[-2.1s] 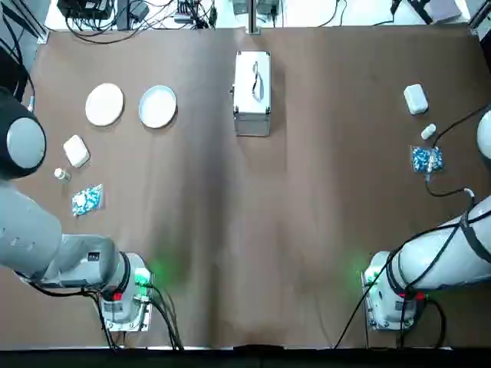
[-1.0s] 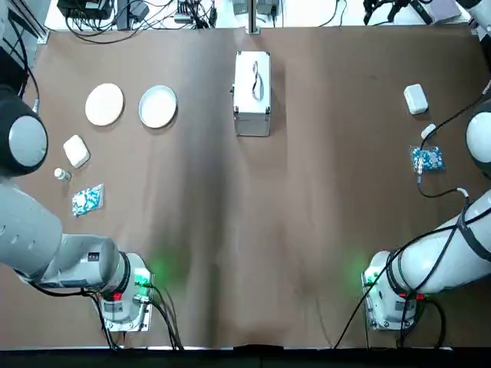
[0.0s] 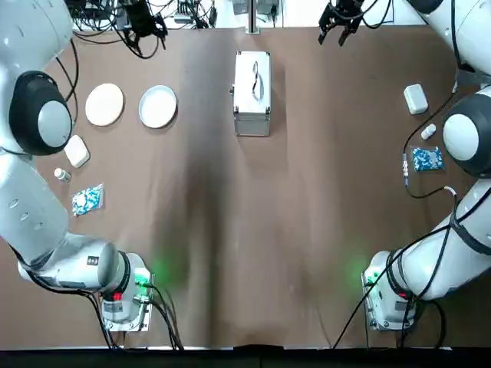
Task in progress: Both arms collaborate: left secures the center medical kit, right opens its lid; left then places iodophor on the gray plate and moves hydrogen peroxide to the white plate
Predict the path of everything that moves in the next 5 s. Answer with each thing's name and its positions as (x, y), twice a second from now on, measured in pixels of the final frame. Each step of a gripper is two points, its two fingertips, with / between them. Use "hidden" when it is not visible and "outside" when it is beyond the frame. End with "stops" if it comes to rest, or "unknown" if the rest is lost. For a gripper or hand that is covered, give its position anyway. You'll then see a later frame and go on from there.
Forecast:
left gripper: (164, 49)/(160, 43) (183, 66)/(180, 59) (201, 82)/(199, 76) (217, 97)/(215, 90) (223, 102)/(221, 94) (228, 107)/(227, 99) (230, 109)/(229, 100) (232, 106)/(231, 99) (232, 100)/(232, 96) stops
right gripper: (321, 44)/(341, 46) (301, 46)/(321, 51) (281, 47)/(301, 55) (263, 49)/(283, 60) (257, 56)/(276, 68) (252, 64)/(270, 75) (253, 70)/(268, 78) (253, 71)/(268, 78) (253, 71)/(268, 78) (252, 73)/(266, 81) (248, 79)/(260, 85)

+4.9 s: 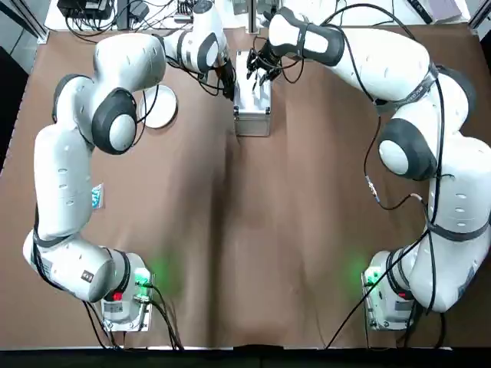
silver medical kit lid with handle: (252, 84) (252, 84) (252, 84) (253, 83) (253, 83) (254, 81) (256, 78) (259, 75) (264, 72) (269, 71) (274, 70)
right gripper: (248, 79)/(260, 85) (249, 80)/(257, 84) (252, 81)/(254, 84) (252, 80)/(254, 83) (253, 80)/(255, 83) (257, 78)/(259, 81) (261, 76)/(264, 79) (267, 74)/(269, 77) (275, 73)/(277, 76) (280, 72)/(283, 75) (285, 72)/(287, 76)

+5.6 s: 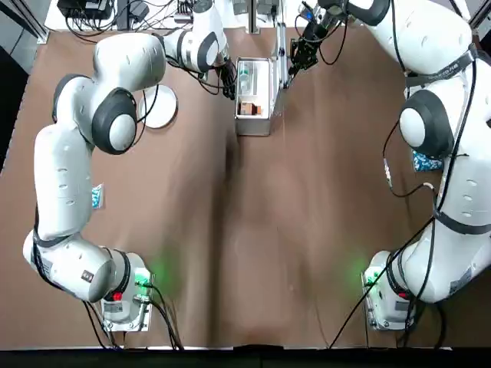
left gripper: (233, 100)/(232, 96) (228, 96)/(227, 91) (223, 92)/(222, 85) (219, 87)/(217, 80) (223, 81)/(222, 74) (228, 74)/(226, 68) (240, 78)/(238, 72) (249, 85)/(247, 78) (251, 88)/(250, 82) (257, 95)/(255, 88) (260, 100)/(258, 93)
right gripper: (290, 73)/(292, 76) (293, 67)/(300, 73) (296, 62)/(308, 71) (301, 56)/(317, 67) (328, 43)/(346, 52) (355, 30)/(375, 37) (382, 16)/(407, 20) (400, 10)/(428, 13) (408, 16)/(436, 18) stops

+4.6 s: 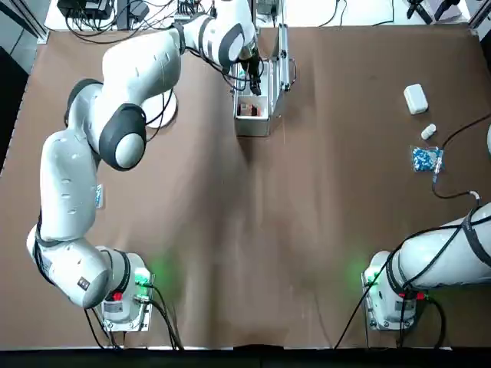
brown iodophor bottle with orange cap: (249, 110) (249, 110) (249, 110) (249, 110) (249, 110) (249, 110) (249, 110) (249, 110) (249, 110) (249, 109) (248, 97)
left gripper: (258, 96)/(256, 89) (260, 101)/(259, 94) (260, 106)/(258, 98) (259, 111)/(258, 103) (258, 113)/(257, 105) (256, 115)/(256, 107) (255, 117)/(255, 108) (255, 117)/(255, 109) (255, 117)/(255, 109) (255, 115)/(255, 108) (255, 101)/(255, 94)
right gripper: (408, 18)/(437, 20) (408, 19)/(437, 21) (408, 19)/(437, 21) (408, 18)/(437, 20) (408, 17)/(436, 18) (408, 16)/(435, 17) (408, 14)/(435, 16) (409, 13)/(437, 15) (408, 12)/(437, 13) (405, 11)/(433, 12) (403, 8)/(431, 9)

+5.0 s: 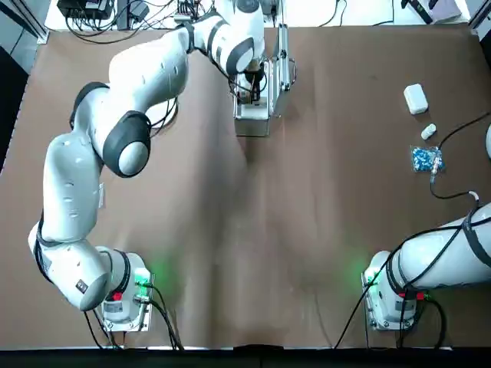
brown iodophor bottle with orange cap: (248, 97) (237, 66) (212, 34) (188, 25) (161, 27) (147, 35) (145, 46) (145, 57) (145, 69) (146, 81) (150, 90)
left gripper: (255, 101)/(255, 94) (246, 69)/(245, 62) (221, 37)/(221, 29) (195, 28)/(199, 21) (164, 29)/(168, 22) (147, 38)/(152, 29) (144, 48)/(149, 40) (144, 58)/(149, 51) (144, 70)/(149, 63) (144, 82)/(149, 74) (148, 91)/(152, 83)

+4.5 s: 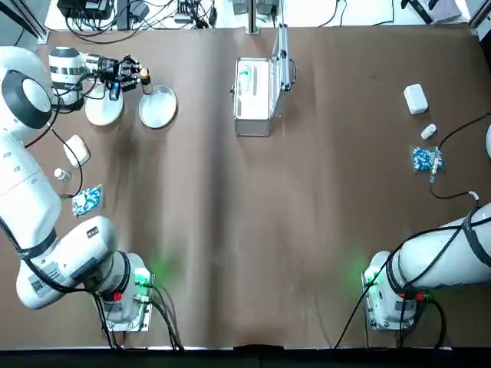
brown iodophor bottle with orange cap: (146, 82) (150, 90) (153, 96) stops
left gripper: (144, 83)/(149, 75) (149, 91)/(153, 84) (151, 98)/(155, 90) (151, 103)/(156, 90) (152, 99)/(158, 80) (155, 82)/(163, 60) (158, 65)/(168, 40) (174, 61)/(186, 38) (198, 67)/(214, 48) (215, 73)/(236, 61) (220, 78)/(243, 71)

